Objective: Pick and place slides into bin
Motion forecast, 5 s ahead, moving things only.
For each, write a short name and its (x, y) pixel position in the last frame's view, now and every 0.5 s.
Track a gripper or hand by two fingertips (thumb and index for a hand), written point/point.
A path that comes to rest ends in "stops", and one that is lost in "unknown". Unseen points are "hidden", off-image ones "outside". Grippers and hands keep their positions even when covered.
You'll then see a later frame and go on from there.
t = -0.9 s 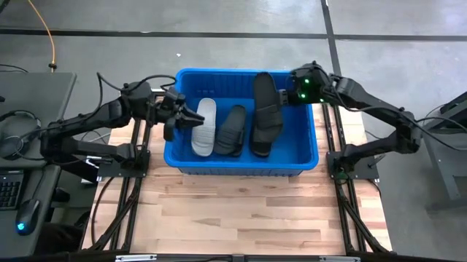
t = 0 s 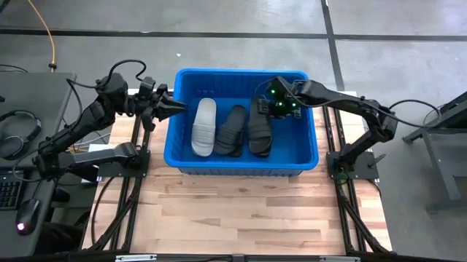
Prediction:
robot's left gripper: (184, 105)/(183, 108) (184, 106)/(183, 109) (184, 107)/(182, 110) (183, 108)/(182, 111) (183, 108)/(181, 111) (183, 108)/(181, 111) (184, 108)/(182, 111) (185, 109)/(184, 112) (177, 107)/(175, 111) (178, 114)/(175, 118) (163, 119)/(161, 122)
robot's right gripper: (267, 117)/(267, 117) (267, 121)/(267, 121) (266, 116)/(266, 116) (266, 122)/(266, 122) (269, 124)/(270, 124) (270, 125)/(279, 126) (278, 108)/(288, 108) (252, 98)/(261, 94) (237, 119)/(243, 109) (274, 124)/(278, 115) (304, 123)/(304, 115)

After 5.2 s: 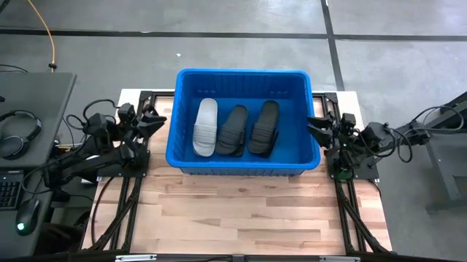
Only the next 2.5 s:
human hand: outside (1, 205)/(12, 202) (7, 210)/(20, 202) (9, 213)/(20, 204) stops
robot's left gripper: (166, 119)/(165, 122) (168, 120)/(166, 124) (164, 124)/(161, 128) (165, 130)/(161, 133) (166, 130)/(163, 133) (171, 132)/(168, 134)
robot's right gripper: (306, 126)/(305, 118) (312, 129)/(310, 122) (311, 129)/(309, 122) (307, 134)/(305, 127) (303, 137)/(302, 130) (300, 140)/(300, 131)

